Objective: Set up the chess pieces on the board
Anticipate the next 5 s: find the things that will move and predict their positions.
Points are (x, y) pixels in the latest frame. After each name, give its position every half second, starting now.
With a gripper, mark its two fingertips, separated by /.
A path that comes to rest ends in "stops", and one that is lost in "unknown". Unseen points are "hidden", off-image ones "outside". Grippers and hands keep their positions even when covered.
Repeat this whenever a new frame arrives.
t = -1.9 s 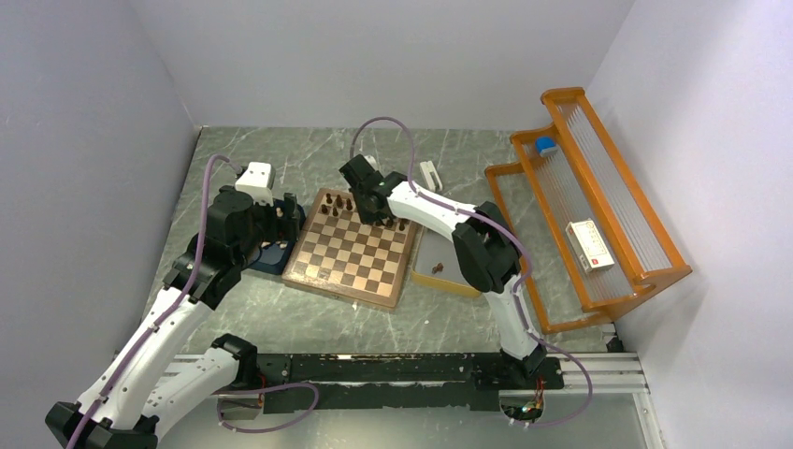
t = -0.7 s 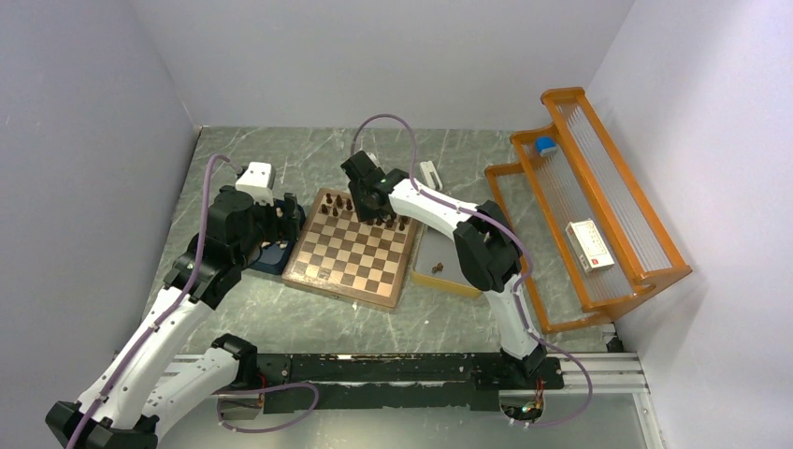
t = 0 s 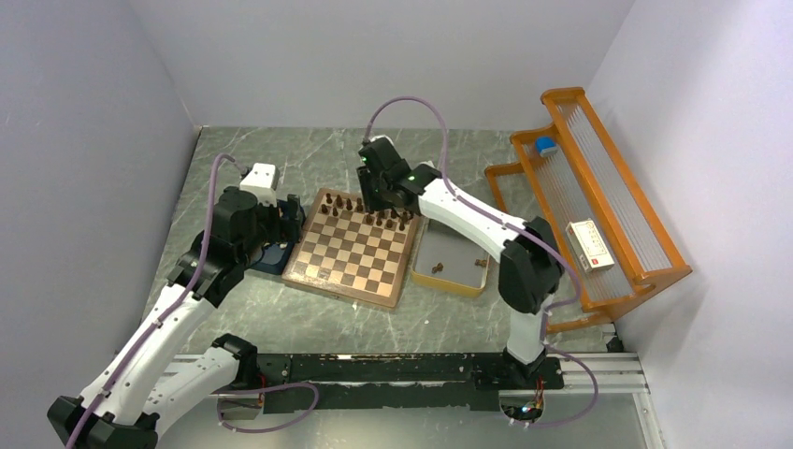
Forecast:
robot's left gripper: (262, 209)/(301, 215) (274, 217)/(311, 224) (281, 223)/(316, 232) (274, 220)/(311, 230) (266, 219)/(305, 228) (267, 219)/(306, 228) (268, 220)/(307, 229) (267, 220)/(306, 229) (266, 220)/(305, 228) (266, 220)/(305, 228) (279, 225)/(314, 231)
robot's right gripper: (367, 204)/(379, 201) (415, 223)/(427, 220) (452, 235)/(465, 231) (463, 243)/(474, 234) (475, 261)/(481, 251) (474, 266)/(478, 256) (473, 263)/(477, 254) (472, 260)/(474, 256) (473, 260)/(474, 257) (453, 236)/(455, 233) (401, 212)/(403, 211)

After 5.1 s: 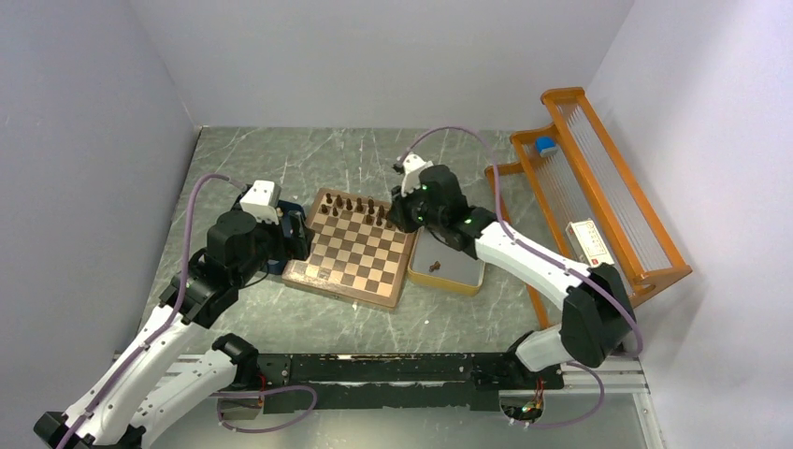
robot's left gripper: (278, 225)/(313, 231) (252, 225)/(291, 229) (247, 225)/(286, 229) stops
robot's right gripper: (386, 216)/(389, 214) (343, 217)/(345, 216) (340, 217)/(342, 215) (338, 215)/(340, 214) (341, 219)/(344, 218) (342, 222)/(346, 220) (344, 223)/(347, 222) (341, 220)/(343, 218) (343, 215)/(346, 214) stops

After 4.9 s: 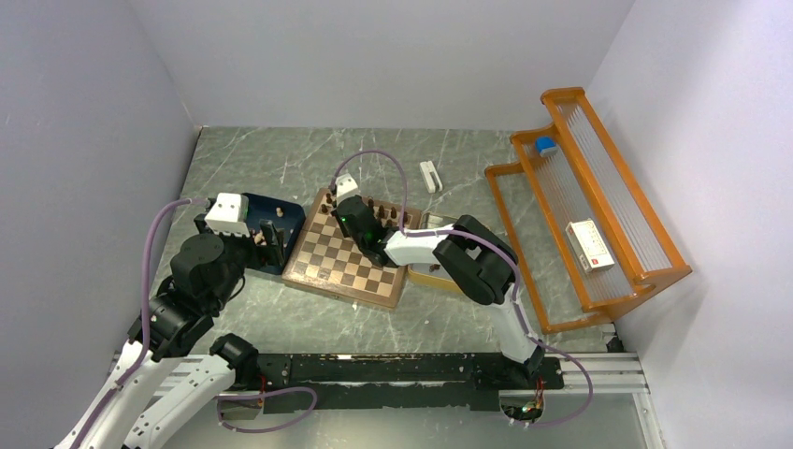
robot's left gripper: (244, 224)/(284, 229) (244, 224)/(284, 229) (245, 224)/(285, 229) (249, 224)/(288, 230) (253, 224)/(292, 232) (261, 226)/(299, 234) stops
robot's right gripper: (344, 213)/(347, 212) (344, 216)/(350, 213) (349, 202)/(357, 198) (399, 200)/(406, 196) (424, 225)/(431, 220) (432, 252)/(438, 243) (422, 271)/(427, 259) (417, 264)/(421, 253) (424, 252)/(429, 243) (435, 264)/(438, 251) (434, 271)/(437, 255)

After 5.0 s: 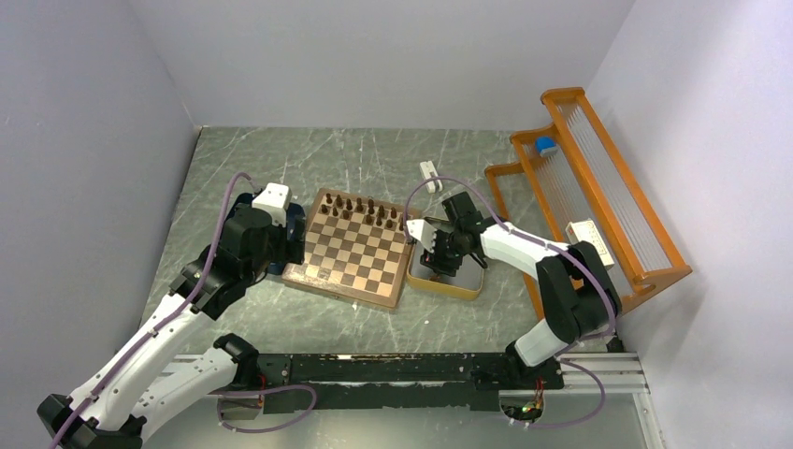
dark chess pawn: (435, 275) (435, 278) (435, 277) hidden hidden hidden hidden (364, 236) hidden hidden hidden
robot's left gripper: (267, 229)/(304, 237) (266, 228)/(303, 237) (265, 228)/(302, 236) (265, 228)/(302, 236) (265, 228)/(302, 236) (265, 228)/(302, 236) (271, 229)/(305, 237) (299, 233)/(329, 238) (280, 208)/(307, 203) (283, 226)/(308, 219) (285, 228)/(309, 222)
robot's right gripper: (435, 271)/(437, 255) (433, 260)/(436, 243) (441, 278)/(441, 262) (431, 268)/(432, 256) (428, 255)/(429, 251) (430, 253)/(430, 250) (426, 227)/(427, 224) (376, 232)/(377, 229) (343, 247)/(345, 244) (336, 240)/(338, 237) (337, 243)/(338, 240)

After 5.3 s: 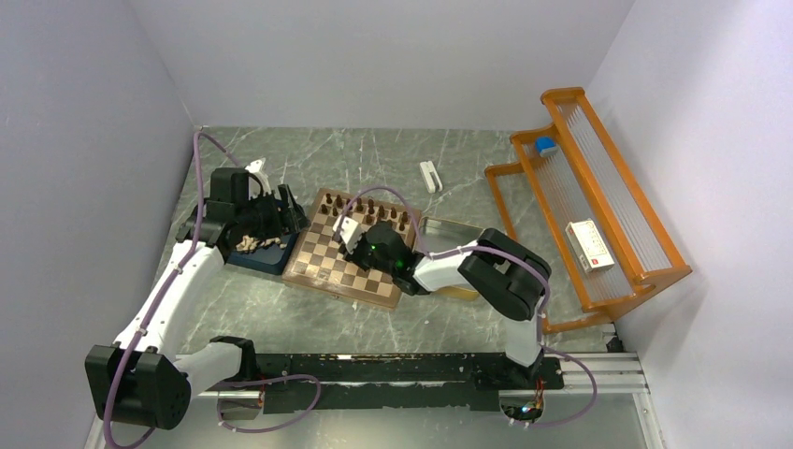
robot's left gripper: (285, 228)/(309, 222) (286, 230)/(310, 226) (291, 230)/(314, 227) (293, 233)/(315, 228) (297, 240)/(318, 235) (303, 244)/(322, 240) (315, 242)/(331, 237) (329, 236)/(337, 230) (334, 237)/(339, 232) (339, 237)/(342, 233) (342, 236)/(343, 235)
robot's right gripper: (343, 249)/(345, 245) (349, 250)/(356, 238) (352, 246)/(361, 232) (346, 262)/(354, 245) (350, 260)/(354, 247) (350, 257)/(351, 252) (351, 246)/(353, 241) (344, 238)/(346, 233) stops

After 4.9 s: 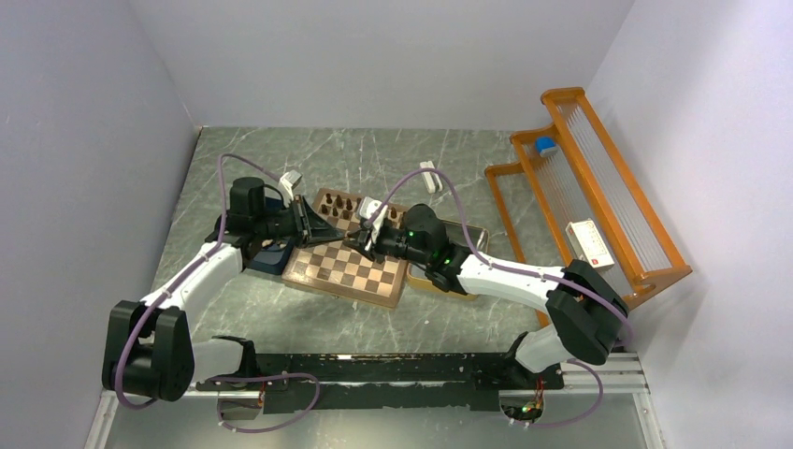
dark chess pawn: (344, 236) (343, 209) (357, 202) hidden hidden hidden hidden hidden hidden (357, 217) (357, 217)
robot's left gripper: (342, 237)/(343, 236) (338, 205)/(339, 205) (358, 200)/(361, 200) (357, 207)/(359, 207) (359, 211)/(361, 211) (358, 215)/(360, 215) (359, 213)/(361, 214) (361, 213)/(363, 214) (358, 214)/(362, 215) (356, 206)/(365, 209) (328, 169)/(363, 175)
robot's right gripper: (344, 241)/(347, 234) (354, 251)/(376, 221) (380, 249)/(412, 232) (402, 241)/(437, 228) (407, 244)/(442, 232) (411, 246)/(447, 233) (413, 246)/(449, 234) (413, 246)/(449, 234) (413, 247)/(449, 235) (412, 249)/(447, 238) (407, 231)/(444, 231)

